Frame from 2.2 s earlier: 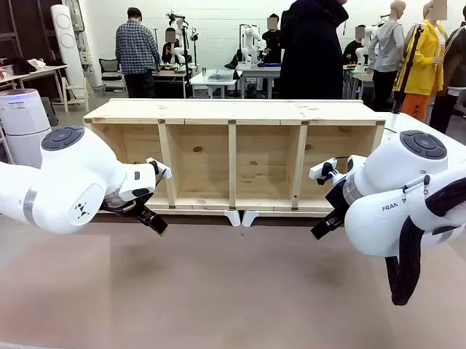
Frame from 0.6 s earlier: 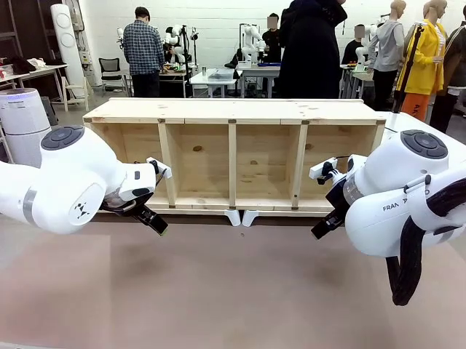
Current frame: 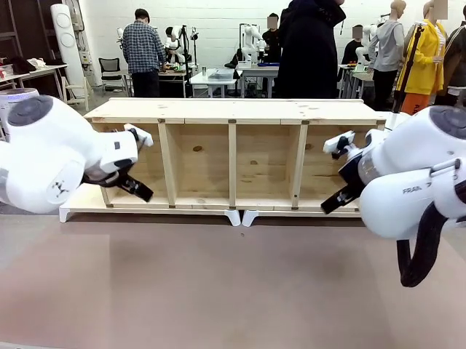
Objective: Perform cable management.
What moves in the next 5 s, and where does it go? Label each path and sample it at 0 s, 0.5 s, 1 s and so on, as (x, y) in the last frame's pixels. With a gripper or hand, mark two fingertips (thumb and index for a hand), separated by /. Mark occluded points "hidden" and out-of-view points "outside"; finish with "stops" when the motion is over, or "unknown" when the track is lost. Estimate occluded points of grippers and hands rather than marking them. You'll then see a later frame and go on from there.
black power cable with plug: (393, 151) (393, 151) (393, 151) (393, 151) (393, 151) (393, 151) (393, 152) (396, 158) (399, 164) hidden hidden
hand on the left: outside outside outside outside outside outside outside outside outside (277, 94)/(274, 99) (245, 94)/(241, 99)
hand on the right: outside outside outside outside outside outside outside outside (344, 92)/(344, 99) (304, 95)/(306, 100) outside
robot's left gripper: (155, 205)/(131, 191) (140, 162)/(111, 149) (106, 138)/(72, 127) (75, 114)/(35, 102) (71, 112)/(30, 101) stops
robot's right gripper: (348, 200)/(323, 214) (382, 167)/(350, 179) (416, 140)/(377, 152) (445, 130)/(399, 142) stops

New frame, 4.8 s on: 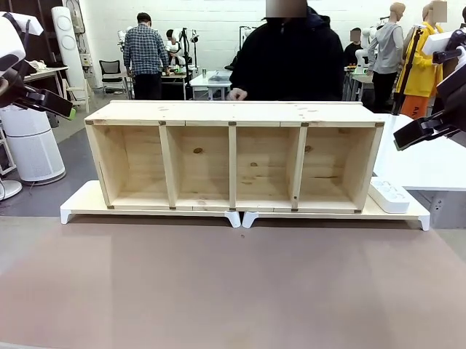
black power cable with plug: hidden hidden hidden hidden hidden hidden hidden (184, 225) (180, 230) (174, 236) (170, 238)

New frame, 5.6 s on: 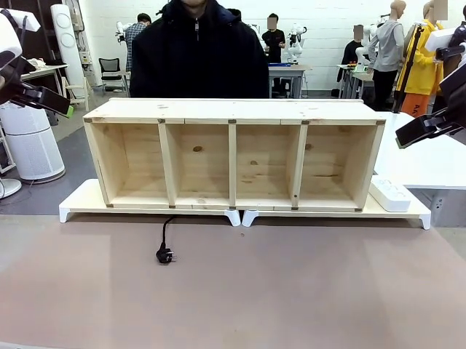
robot's right gripper: (448, 130)/(401, 142) (445, 130)/(399, 142) (390, 124)/(351, 141) (323, 125)/(290, 143) (267, 141)/(233, 154) (235, 156)/(201, 164) (204, 184)/(171, 190) (194, 190)/(161, 193) (191, 191)/(158, 195) (193, 191)/(160, 194) (191, 197)/(158, 201)

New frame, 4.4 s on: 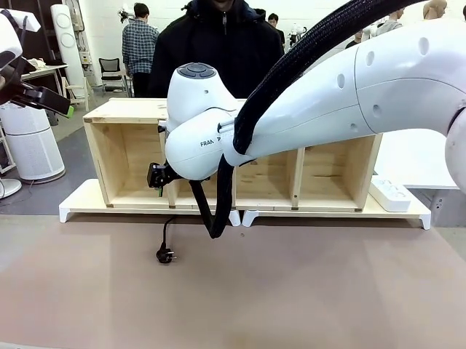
black power cable with plug: (165, 241) (165, 241) (165, 241) (165, 241) (165, 241) (165, 241) (165, 241) (167, 241) (174, 241) stops
robot's right gripper: (193, 191)/(160, 194) (193, 194)/(160, 198) (183, 213)/(149, 218) (184, 223)/(153, 228) (180, 232)/(148, 235) (183, 242)/(152, 244) (187, 249)/(156, 249) (184, 250)/(166, 251) (175, 248)/(174, 249) stops

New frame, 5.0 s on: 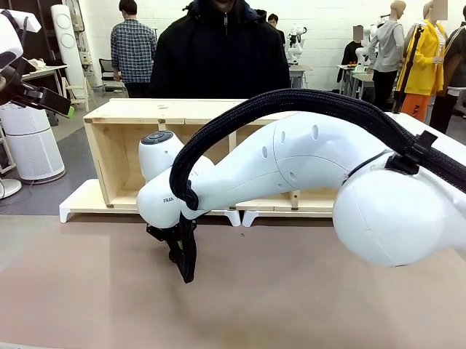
black power cable with plug: (175, 241) (175, 241) (175, 249) (193, 262) (214, 268) (224, 264) (245, 250) (268, 234) (274, 224) (278, 215) (282, 206)
robot's right gripper: (177, 248)/(173, 248) (177, 248)/(173, 248) (176, 262)/(171, 263) (196, 288)/(192, 288) (227, 290)/(222, 290) (227, 291)/(223, 290) (255, 270)/(250, 268) (278, 248)/(273, 245) (298, 230)/(293, 227) (292, 235)/(288, 232) (307, 215)/(303, 212)

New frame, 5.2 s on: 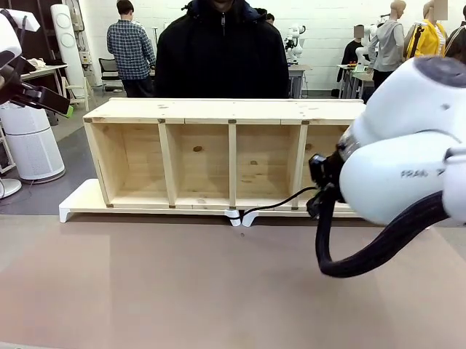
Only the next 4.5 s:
black power cable with plug: (284, 202) (311, 197) (338, 198) (346, 193) (344, 182) (344, 181) (345, 176) (346, 174) (345, 176) (343, 178)
robot's right gripper: (323, 198)/(319, 195) (369, 180)/(365, 176) (441, 186)/(435, 183) (441, 172)/(436, 170) (449, 153)/(444, 151) (447, 149)/(442, 147) (441, 145)/(436, 144) (437, 132)/(432, 132) (420, 125)/(415, 125) (419, 125)/(414, 125)

